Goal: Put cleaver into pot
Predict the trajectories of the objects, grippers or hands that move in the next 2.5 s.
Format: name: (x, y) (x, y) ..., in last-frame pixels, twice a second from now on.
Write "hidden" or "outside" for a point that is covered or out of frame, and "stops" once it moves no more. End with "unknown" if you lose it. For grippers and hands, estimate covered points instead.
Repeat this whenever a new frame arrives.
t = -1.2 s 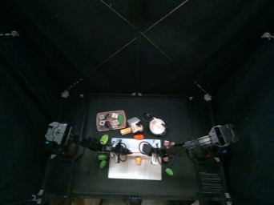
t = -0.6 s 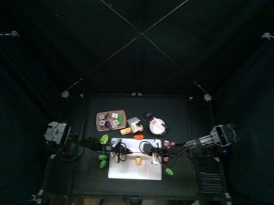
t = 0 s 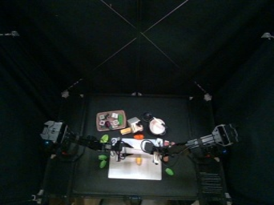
white toy cleaver: (138, 150) (141, 148) (147, 137) (154, 126) (156, 123) (155, 123)
robot's right gripper: (151, 151) (154, 150) (160, 142) (166, 131) stops

